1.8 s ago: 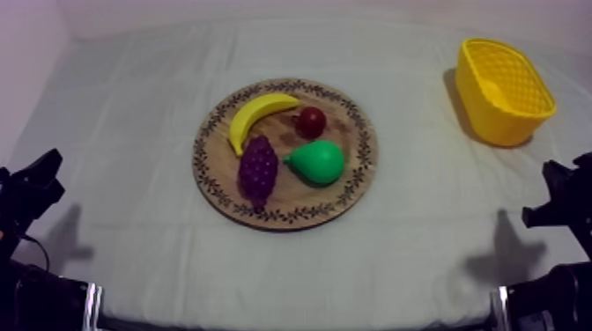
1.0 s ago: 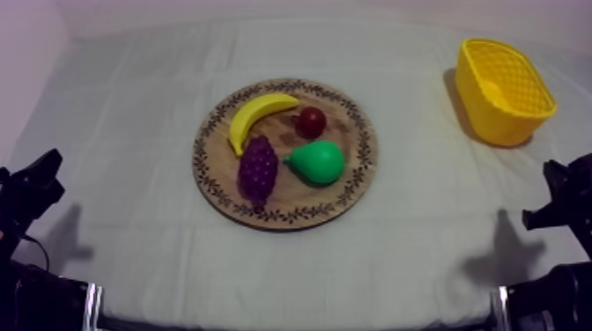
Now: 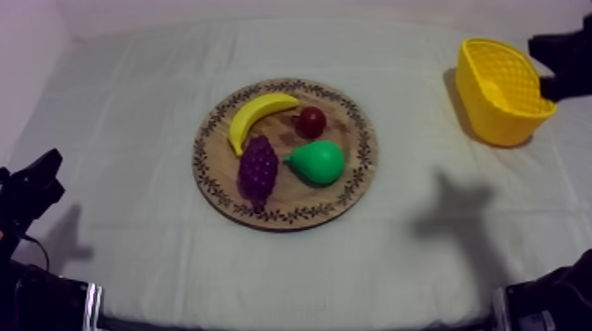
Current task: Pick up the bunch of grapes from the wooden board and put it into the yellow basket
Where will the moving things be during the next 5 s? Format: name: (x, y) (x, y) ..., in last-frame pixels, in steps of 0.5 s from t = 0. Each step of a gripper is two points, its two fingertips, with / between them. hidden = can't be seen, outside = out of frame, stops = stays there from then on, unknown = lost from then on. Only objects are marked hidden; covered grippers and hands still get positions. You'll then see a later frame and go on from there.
purple bunch of grapes: (258, 172) (258, 172) (258, 172) (258, 172) (258, 172) (258, 172) (258, 172) (258, 172) (258, 172) (260, 171) (289, 147)
robot's right gripper: (539, 45)/(539, 45) outside outside outside (245, 66)/(245, 66) (233, 95)/(256, 86) (211, 111)/(288, 82) (227, 145)/(294, 118) (229, 171)/(289, 143) (234, 171)/(276, 150) (243, 155)/(280, 136)

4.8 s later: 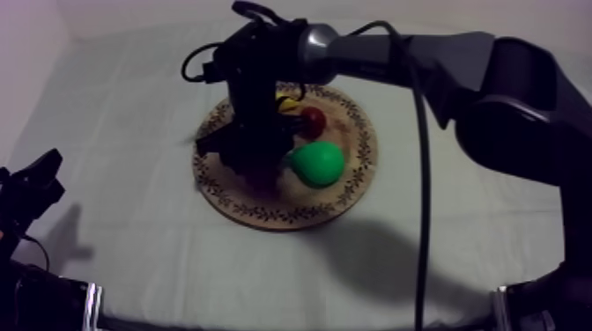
purple bunch of grapes: (262, 171) (330, 111) (397, 52) (465, 4) (520, 15) (520, 52) (505, 83) (498, 98) stops
robot's right gripper: (239, 166)/(274, 148) (264, 116)/(304, 99) (346, 39)/(387, 29) outside (511, 1)/(541, 2) (504, 47)/(532, 46) (488, 77)/(519, 76) (499, 59)/(537, 59) (544, 46)/(578, 49) (571, 72)/outside (567, 126)/(582, 126)

